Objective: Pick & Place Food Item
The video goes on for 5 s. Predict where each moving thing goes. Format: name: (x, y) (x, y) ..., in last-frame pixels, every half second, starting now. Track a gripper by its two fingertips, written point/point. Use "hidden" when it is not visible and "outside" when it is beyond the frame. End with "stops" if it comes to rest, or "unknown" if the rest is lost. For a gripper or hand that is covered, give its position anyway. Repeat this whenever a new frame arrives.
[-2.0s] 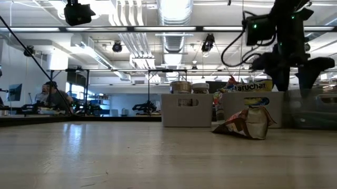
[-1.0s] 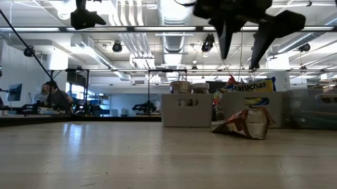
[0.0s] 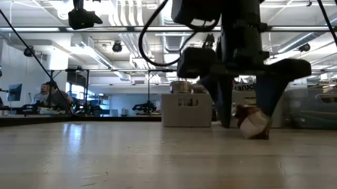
red and white snack pouch: (252, 122) (250, 121) (220, 89) (195, 55) (173, 22) (162, 9) (160, 8) (157, 10) (155, 22) (160, 39) (172, 63)
robot's left gripper: (101, 24)/outside (101, 24)/outside (101, 24)/outside (126, 24)/outside (131, 31)/outside (137, 28)/outside (140, 8)/(140, 8) outside (141, 10)/(141, 10) (155, 21)/(155, 21) (169, 50)/(169, 50)
robot's right gripper: (229, 124)/(262, 123) (245, 133)/(265, 132) (229, 111)/(236, 112) (173, 33)/(176, 37) (167, 20)/(170, 24) (166, 19)/(168, 23) (162, 16)/(165, 22) outside/(165, 16) outside outside outside

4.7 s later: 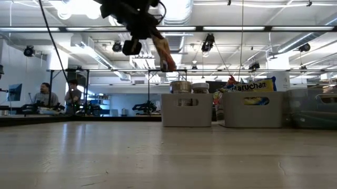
red and white snack pouch: (164, 53) (179, 72) (175, 90) (175, 94) (176, 97) (174, 103) stops
robot's left gripper: (160, 38)/(160, 38) (175, 58)/(175, 58) (169, 75)/(169, 75) (170, 78)/(170, 78) (173, 80)/(173, 80) (172, 91)/(172, 91) (172, 91)/(172, 91) (173, 91)/(173, 91) (170, 92)/(176, 89) (171, 90)/(179, 84) (163, 54)/(170, 47)
robot's right gripper: outside outside outside outside/(249, 4) outside/(248, 3) outside/(248, 3) outside/(248, 3) outside/(248, 3) outside/(248, 3) outside/(248, 3) outside

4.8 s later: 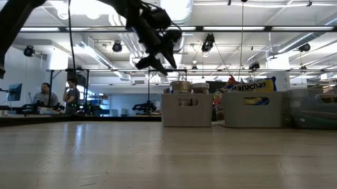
robot's left gripper: (167, 76)/(175, 70) (155, 22)/(160, 16) (125, 11)/(130, 4) (97, 12)/(97, 1) (88, 32)/(85, 19) (80, 37)/(74, 24) (79, 48)/(72, 35) (78, 50)/(69, 38) stops
robot's right gripper: outside/(244, 2) outside outside outside outside/(266, 10) outside/(272, 11) outside/(278, 11) outside/(286, 18) (324, 10)/(287, 33) stops

